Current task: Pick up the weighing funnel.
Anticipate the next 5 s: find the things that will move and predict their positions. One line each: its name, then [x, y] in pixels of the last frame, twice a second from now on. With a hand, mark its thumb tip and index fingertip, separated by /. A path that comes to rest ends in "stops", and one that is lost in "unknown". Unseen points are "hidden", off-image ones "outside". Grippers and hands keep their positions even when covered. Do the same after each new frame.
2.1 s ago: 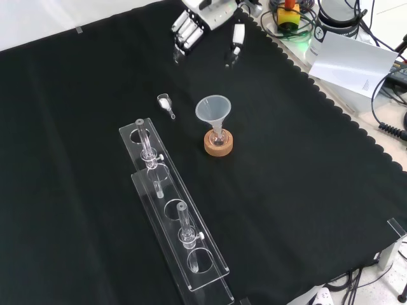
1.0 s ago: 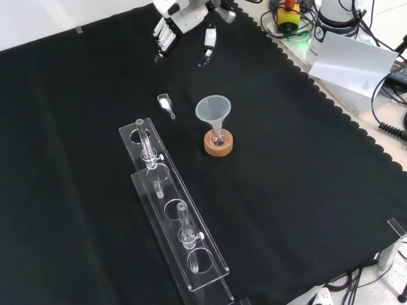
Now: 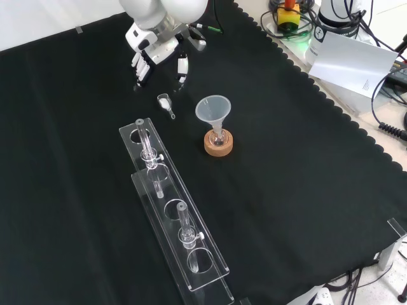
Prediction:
white five-fingered robot hand: [176, 90]/[136, 89] [177, 95]/[139, 95] [179, 95]/[144, 95] [179, 98]/[147, 99] [179, 101]/[148, 102] [177, 103]/[148, 103] [176, 101]/[147, 102] [176, 98]/[145, 99] stops

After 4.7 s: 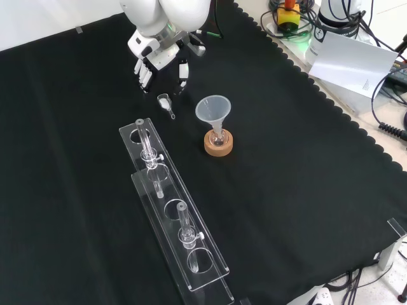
glass weighing funnel with white powder: [166, 105] [166, 105] [166, 105] [166, 105] [166, 105] [166, 105] [167, 105] [168, 104] [168, 104] [167, 103] [168, 94]
white five-fingered robot hand: [176, 94]/[145, 96] [176, 95]/[146, 97] [177, 96]/[146, 98] [177, 98]/[147, 100] [177, 100]/[147, 102] [176, 101]/[148, 104] [176, 102]/[152, 105] [177, 103]/[156, 106] [176, 104]/[157, 106] [176, 102]/[157, 105] [177, 93]/[158, 96]

